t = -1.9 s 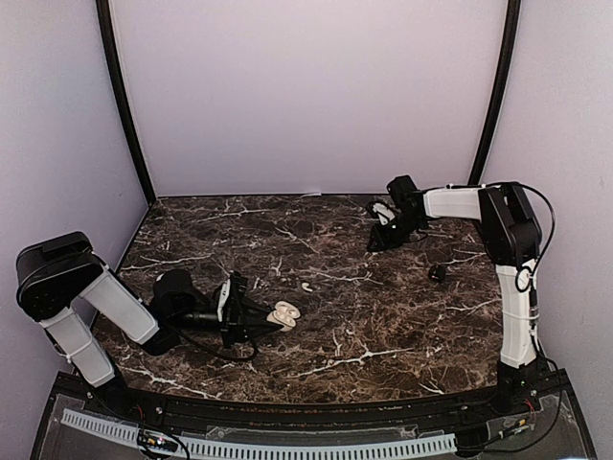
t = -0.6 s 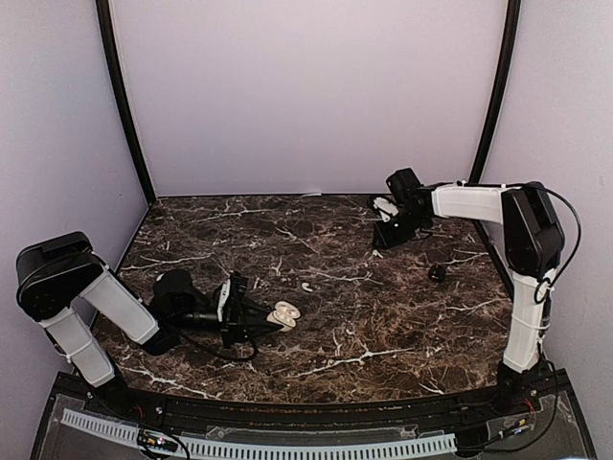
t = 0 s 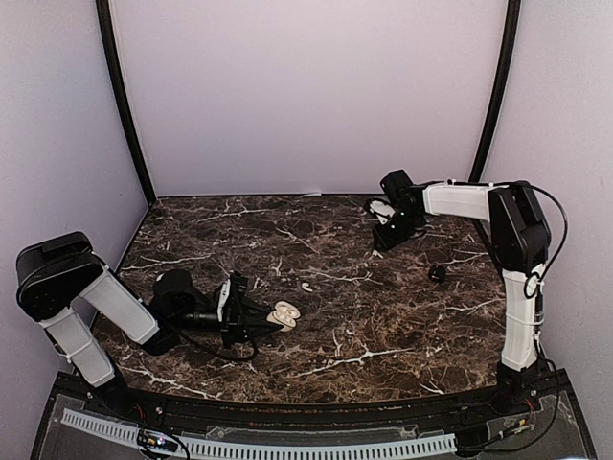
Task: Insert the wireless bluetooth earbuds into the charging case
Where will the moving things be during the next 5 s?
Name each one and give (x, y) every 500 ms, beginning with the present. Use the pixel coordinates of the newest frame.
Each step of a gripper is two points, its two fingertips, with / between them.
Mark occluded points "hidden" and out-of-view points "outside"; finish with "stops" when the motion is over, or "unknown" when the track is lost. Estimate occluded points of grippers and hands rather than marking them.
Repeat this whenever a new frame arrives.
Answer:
white charging case: (284, 315) (284, 315) (284, 315) (284, 315) (284, 315) (284, 315) (284, 315) (284, 315) (284, 315) (281, 313) (274, 307)
white earbud one: (376, 253) (376, 253) (375, 254) (373, 254) hidden (367, 325) hidden hidden (367, 353) stops
robot's right gripper: (376, 248)/(385, 243) (372, 253)/(380, 248) (373, 254)/(378, 251) (371, 253)/(375, 250) (365, 254)/(368, 252) (368, 310)/(371, 308) (365, 341)/(372, 337) (358, 338)/(368, 333) (361, 347)/(371, 341) (358, 338)/(365, 327) (373, 332)/(374, 322)

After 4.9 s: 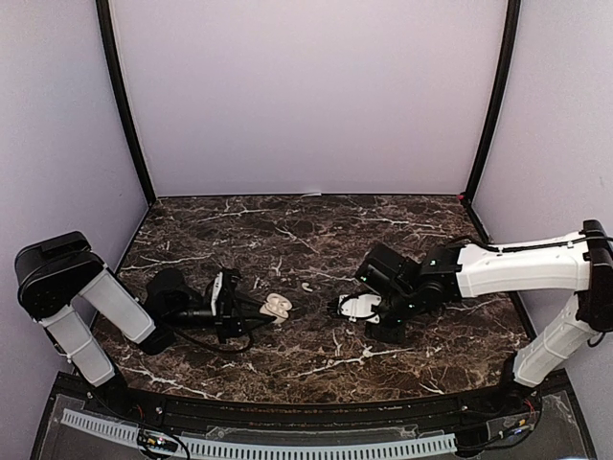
white charging case: (276, 308) (266, 304) (262, 301) (258, 297) (256, 294) (255, 292) (257, 308) (259, 330) (259, 348) (258, 357) (258, 360)
white earbud one: (367, 353) (367, 353) (365, 353) (363, 354) (351, 353) stops
robot's left gripper: (270, 310)/(271, 318) (261, 306)/(262, 314) (258, 304)/(259, 312) (252, 299)/(255, 306) (251, 296)/(254, 303) (250, 295)/(253, 302) (252, 302)/(253, 311) (254, 331)/(253, 340) (255, 348)/(253, 359) (253, 359)/(251, 369) (254, 358)/(251, 369)
robot's right gripper: (368, 334)/(369, 322) (380, 341)/(380, 340) (375, 353)/(375, 353) (371, 356)/(371, 356) (349, 347)/(349, 347) (371, 262)/(376, 253) (359, 288)/(368, 266) (357, 320)/(359, 298) (353, 342)/(352, 321) (353, 349)/(348, 327) (352, 360)/(346, 342)

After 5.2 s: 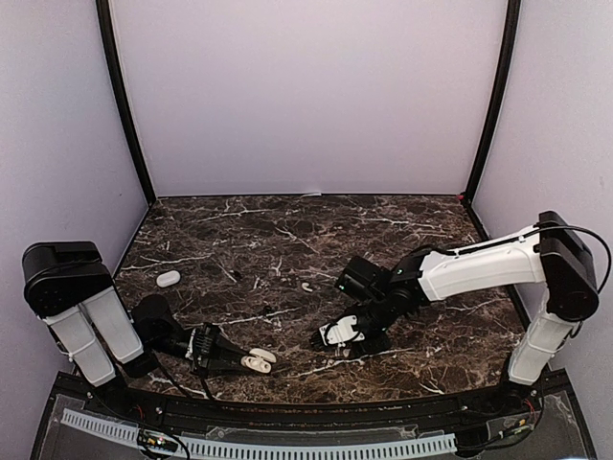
white charging case: (259, 360) (259, 360) (259, 359) (259, 359) (263, 343) (276, 310) (291, 278) (293, 275) stops
white earbud one: (348, 353) (346, 352) (345, 352) hidden hidden (311, 302) (306, 278) (309, 273) stops
robot's left gripper: (254, 358)/(251, 369) (254, 358)/(251, 369) (254, 357)/(252, 368) (254, 357)/(252, 367) (255, 352)/(254, 362) (269, 312)/(270, 322) (286, 281)/(288, 290) (289, 278)/(291, 287) (288, 275)/(290, 284) (290, 277)/(291, 286) (292, 279)/(293, 288)
robot's right gripper: (351, 359)/(344, 343) (349, 355)/(344, 344) (349, 357)/(345, 349) (345, 355)/(343, 350) (333, 337)/(332, 331) (305, 311)/(306, 305) (304, 280)/(307, 274) (309, 273)/(312, 268) (308, 276)/(311, 271) stops

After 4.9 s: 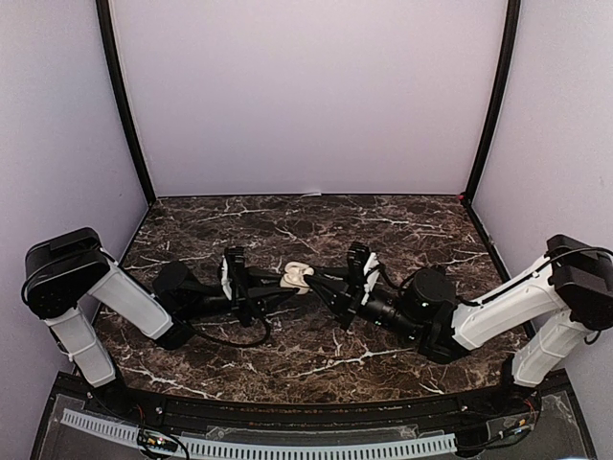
white charging case: (296, 277) (296, 276) (296, 276) (297, 275) (297, 274) (295, 273) (296, 273) (296, 274) (296, 285) (296, 298) (298, 293)
white earbud one: (308, 271) (307, 272) (309, 272) (310, 272) (312, 273) (309, 271) (306, 272) (303, 271) (303, 282) (303, 295) (303, 292)
robot's left gripper: (292, 280)/(293, 289) (292, 279)/(293, 289) (292, 279)/(293, 288) (292, 279)/(293, 288) (292, 278)/(293, 287) (292, 278)/(293, 287) (291, 276)/(293, 285) (292, 278)/(294, 287) (293, 281)/(294, 290) (289, 301)/(291, 310) (292, 297)/(294, 305)
robot's right gripper: (306, 276)/(309, 271) (306, 277)/(309, 272) (306, 277)/(310, 271) (306, 278)/(312, 270) (307, 278)/(311, 271) (303, 277)/(308, 270) (301, 274)/(307, 268) (302, 276)/(309, 269) (304, 277)/(311, 271) (312, 280)/(319, 275) (313, 282)/(319, 280)

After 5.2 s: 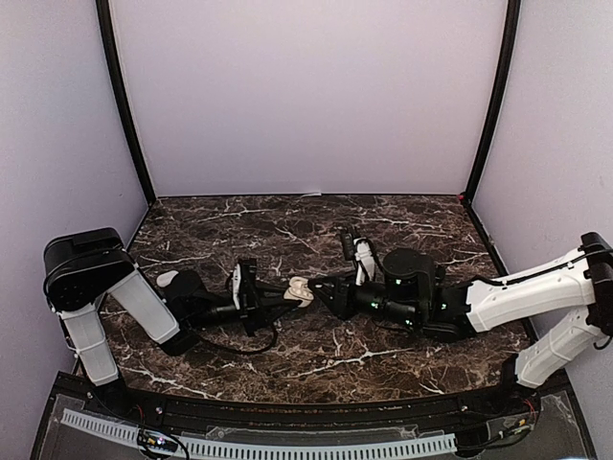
white charging case: (299, 291) (299, 287) (299, 285) (299, 285) (301, 292) (303, 300) (306, 308) (306, 311) (306, 312) (306, 314) (301, 310)
white earbud one: (304, 291) (303, 287) (303, 285) hidden hidden hidden (313, 308) (313, 311) (313, 313) (312, 315) (307, 311)
robot's left gripper: (294, 294)/(296, 302) (295, 291)/(297, 299) (296, 289)/(298, 297) (296, 290)/(298, 297) (296, 290)/(298, 298) (298, 296)/(299, 304) (300, 308)/(299, 317) (300, 314)/(299, 323) stops
robot's right gripper: (311, 282)/(315, 281) (310, 282)/(315, 281) (305, 281)/(312, 279) (301, 281)/(312, 277) (304, 269)/(320, 263) (323, 288)/(334, 278) (337, 313)/(340, 305) (330, 321)/(330, 321) (322, 324)/(322, 324) (318, 325)/(318, 324) (331, 309)/(331, 309)

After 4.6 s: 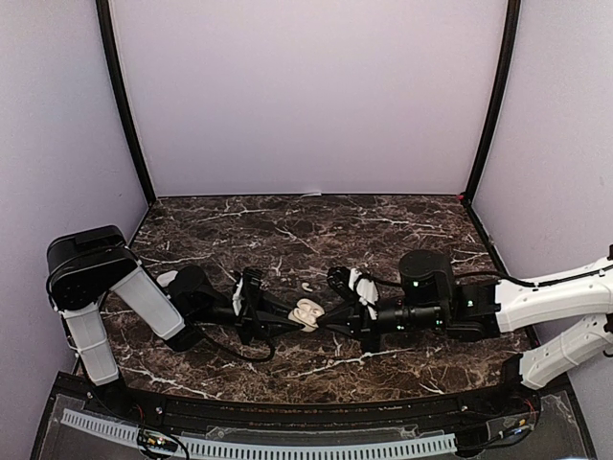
white charging case: (306, 314) (299, 309) (260, 298) (253, 317) (252, 313) (251, 309) (251, 309) (251, 309) (252, 306) (252, 302) (259, 292)
white earbud one: (312, 315) (305, 310) (266, 299) (258, 321) (257, 317) (256, 313) (256, 312) (256, 312) (257, 309) (258, 305) (265, 295)
white earbud two: (306, 287) (306, 287) (306, 287) (306, 287) hidden hidden hidden hidden hidden hidden (296, 266)
robot's left gripper: (301, 315)/(299, 325) (292, 309)/(291, 317) (254, 300)/(255, 308) (247, 318)/(247, 328) (245, 313)/(246, 322) (244, 310)/(246, 319) (244, 310)/(246, 320) (244, 310)/(246, 320) (244, 310)/(246, 320) (244, 311)/(246, 320) (250, 292)/(252, 300)
robot's right gripper: (318, 323)/(318, 323) (335, 305)/(336, 303) (319, 302)/(323, 296) (306, 278)/(316, 270) (301, 283)/(312, 275) (302, 288)/(311, 281) (303, 289)/(309, 284) (300, 289)/(307, 283) (301, 288)/(305, 285) (301, 285)/(305, 282) (292, 263)/(296, 260)

